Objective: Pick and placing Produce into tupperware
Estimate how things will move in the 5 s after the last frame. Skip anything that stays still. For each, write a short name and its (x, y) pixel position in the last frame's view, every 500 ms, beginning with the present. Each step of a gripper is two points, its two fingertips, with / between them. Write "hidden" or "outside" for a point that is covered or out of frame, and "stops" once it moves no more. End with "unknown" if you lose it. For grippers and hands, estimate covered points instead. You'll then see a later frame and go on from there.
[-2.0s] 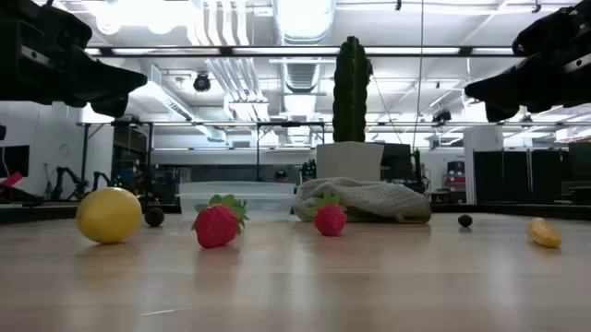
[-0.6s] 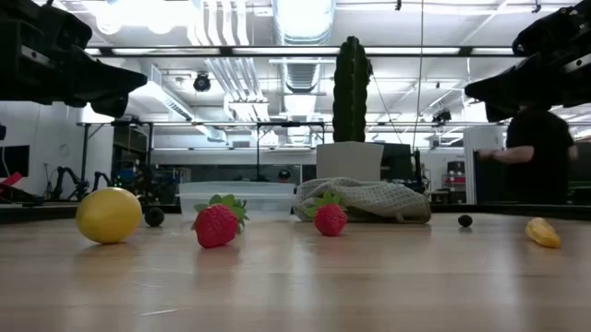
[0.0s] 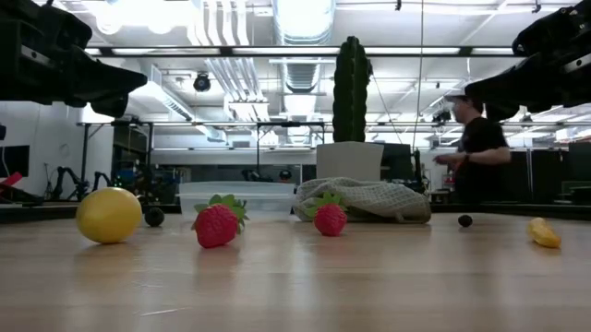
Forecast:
robot's left gripper: (140, 84)/(140, 84) (140, 84)/(140, 84) (140, 84)/(140, 84) (140, 84)/(140, 84) (140, 83)/(140, 83) (141, 83)/(141, 83) (141, 83)/(141, 83) (141, 83)/(141, 83) (142, 71)/(142, 71) stops
robot's right gripper: (467, 91)/(467, 91) (467, 91)/(467, 91) (467, 91)/(467, 91) (467, 91)/(467, 91) (466, 89)/(466, 89) (464, 55)/(464, 55) (459, 61)/(458, 62) (459, 76)/(451, 84) (484, 12)/(465, 37) (563, 71)/(541, 87) outside

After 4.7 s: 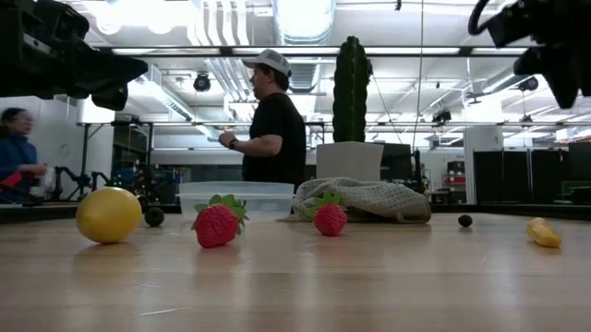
robot's right gripper: outside/(574, 108) outside outside outside outside outside outside outside outside outside outside

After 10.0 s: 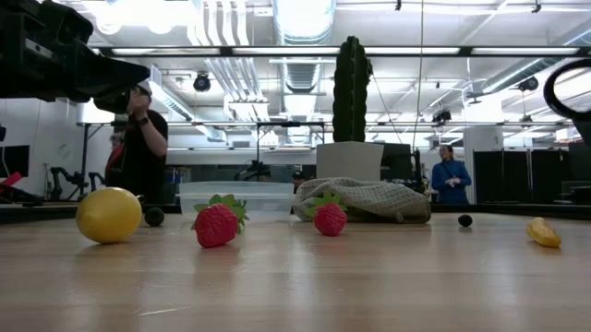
dark blackberry: hidden hidden hidden (565, 238) (589, 236) stops
robot's left gripper: (144, 78)/(144, 78) (145, 70)/(145, 70) (144, 68)/(144, 68) (145, 55)/(145, 55) (145, 49)/(145, 49) (143, 32)/(143, 32) (143, 31)/(143, 31) (142, 28)/(142, 28) stops
robot's right gripper: outside outside (476, 106)/(476, 105) (444, 96)/(445, 94) (456, 56)/(460, 61) (516, 27)/(507, 42) outside/(587, 56) outside outside outside outside/(588, 238)

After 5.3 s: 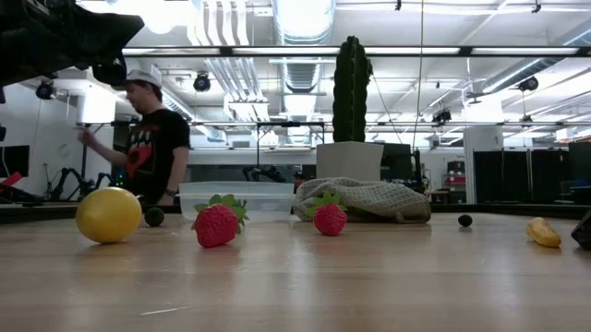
dark blackberry: (586, 239) hidden hidden hidden hidden hidden (520, 149) (439, 104) (378, 83) (328, 71) (277, 60)
robot's right gripper: outside/(586, 238) outside/(586, 241) outside outside outside outside (540, 167)/(536, 168) (430, 101)/(430, 103) (351, 74)/(351, 76) (317, 57)/(318, 59) (269, 66)/(270, 67)

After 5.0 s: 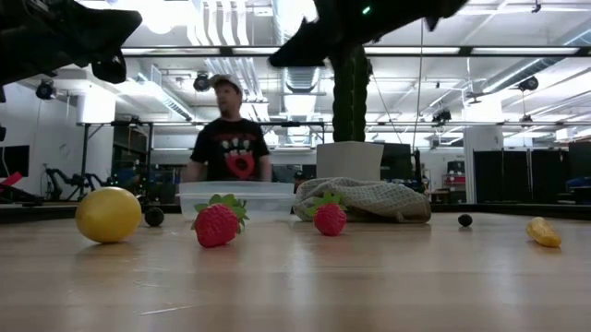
dark blackberry: (277, 60) (269, 116) (261, 172) (269, 179) (270, 181) (278, 204) (280, 208) stops
robot's right gripper: (269, 66)/(270, 67) (250, 129)/(251, 129) (258, 177)/(259, 176) (264, 184)/(265, 183) (265, 186)/(268, 184) (264, 186)/(268, 183) (249, 137)/(253, 137) outside/(312, 8) (437, 19)/(431, 29) (476, 98)/(472, 106) (491, 165)/(482, 173)

